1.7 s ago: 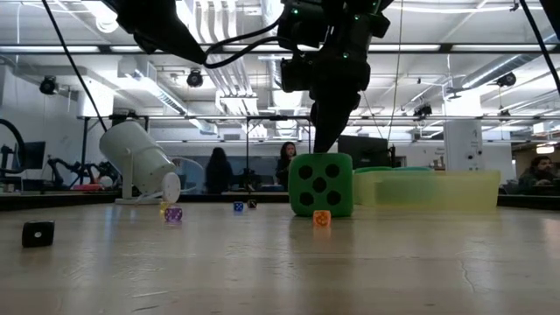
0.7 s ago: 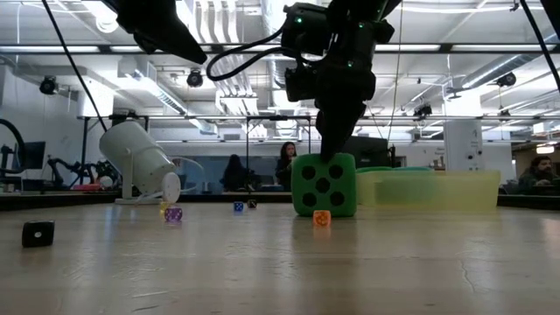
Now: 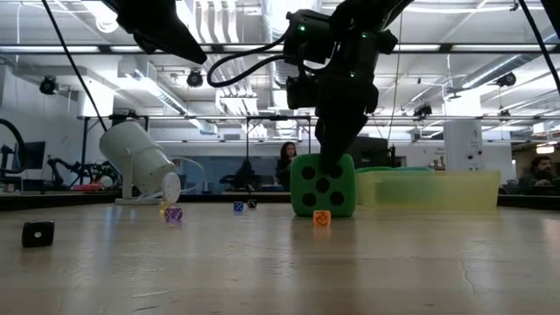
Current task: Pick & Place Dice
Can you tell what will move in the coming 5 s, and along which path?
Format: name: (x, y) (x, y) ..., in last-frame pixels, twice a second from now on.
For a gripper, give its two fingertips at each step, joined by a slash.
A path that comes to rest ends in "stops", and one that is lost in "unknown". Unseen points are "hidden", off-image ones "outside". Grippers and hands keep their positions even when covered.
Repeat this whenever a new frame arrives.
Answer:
large green foam die: (323, 186) (319, 185) (320, 164) (345, 114) (381, 98) (414, 112) (442, 127) (439, 138) (437, 155) (436, 162) (437, 162)
robot's right gripper: (325, 173)/(321, 179) (320, 174)/(316, 178) (318, 159)/(314, 165) (343, 94)/(346, 101) (382, 80)/(400, 83) (417, 110)/(440, 103) (426, 129)/(452, 119) (423, 140)/(449, 131) (420, 162)/(444, 150) (417, 166)/(441, 155) (416, 164)/(444, 154)

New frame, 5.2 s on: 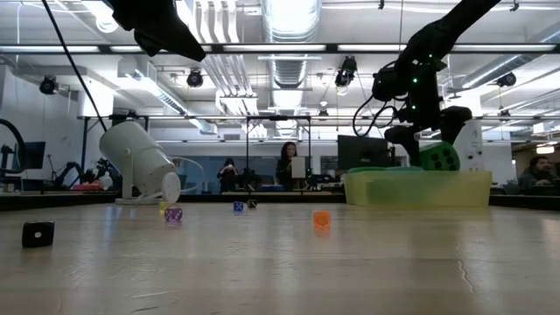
large green foam die: (437, 163) (437, 163) (437, 163) (437, 163) (437, 163) (435, 163) (433, 164) (432, 164) (432, 164) (435, 181) (435, 181)
robot's right gripper: (417, 165)/(445, 154) (416, 164)/(444, 154) (416, 164)/(444, 154) (416, 164)/(444, 154) (416, 164)/(444, 154) (415, 164)/(444, 154) (413, 164)/(441, 155) (411, 165)/(440, 156) (411, 161)/(441, 153) (412, 159)/(444, 151) (405, 157)/(438, 152)

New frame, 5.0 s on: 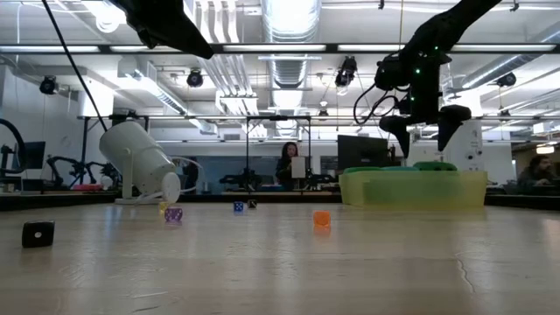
robot's left gripper: (212, 55)/(212, 55) (212, 55)/(212, 55) (212, 55)/(212, 55) (212, 55)/(212, 55) (212, 55)/(212, 55) (214, 52)/(214, 52) (117, 25)/(115, 23) outside outside outside outside
robot's right gripper: (405, 157)/(438, 152) (399, 168)/(432, 167) (395, 151)/(428, 151) (392, 118)/(423, 119) (380, 91)/(397, 97) (391, 59)/(393, 75) (397, 52)/(395, 70) stops

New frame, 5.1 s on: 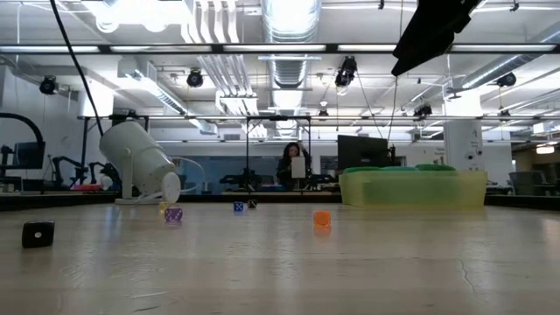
large orange foam die: hidden hidden (19, 179) (95, 180) (170, 181) (235, 182) (254, 182) (254, 182) (256, 182) (265, 182) (272, 184)
robot's left gripper: outside outside outside (15, 183)/(14, 183) (107, 180)/(106, 180) (195, 166)/(194, 166) (201, 164)/(200, 164) (200, 122)/(199, 122) (224, 174)/(224, 174) (263, 164)/(263, 165) (274, 167)/(274, 167)

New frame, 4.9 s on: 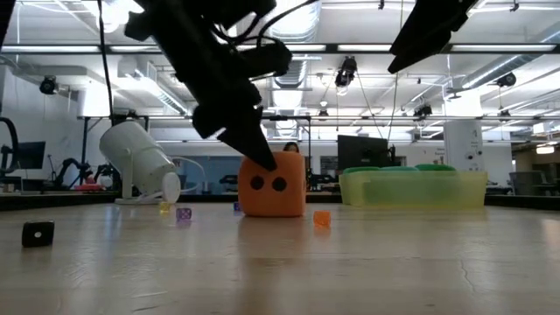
large orange foam die: (272, 184) (272, 185) (272, 185) (281, 185) (302, 185) (323, 185) (336, 185) (336, 185) (336, 185) (336, 185) (341, 185)
robot's left gripper: (273, 166)/(273, 167) (251, 134)/(251, 134) (231, 153)/(231, 153) (280, 175)/(280, 175) (300, 178)/(300, 178) (242, 99)/(243, 99) (192, 54)/(192, 54) (179, 70)/(179, 70) stops
robot's right gripper: (394, 53)/(391, 71) (394, 54)/(391, 71) (396, 55)/(389, 69) (397, 56)/(387, 68) (396, 56)/(387, 68) (378, 46)/(376, 64) (322, 71)/(346, 99) (298, 126)/(332, 137) (302, 146)/(336, 148) (307, 151)/(340, 151) (324, 164)/(356, 160)

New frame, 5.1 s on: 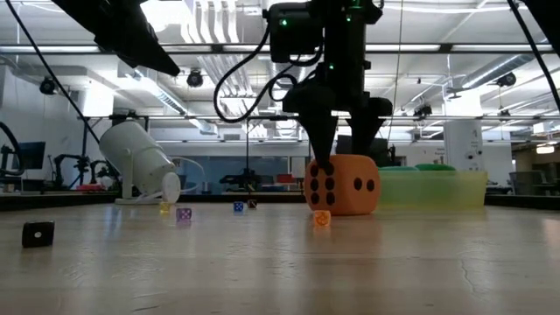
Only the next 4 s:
large orange foam die: (342, 185) (340, 185) (339, 185) (338, 185) (335, 142) (371, 138) (417, 143) (447, 152) (453, 168)
robot's right gripper: (327, 168)/(359, 163) (325, 173)/(356, 169) (323, 177)/(353, 173) (325, 177)/(346, 174) (318, 133)/(340, 136) (373, 83)/(400, 84) (425, 120)/(454, 108) (435, 151)/(463, 139) (433, 164)/(466, 152)

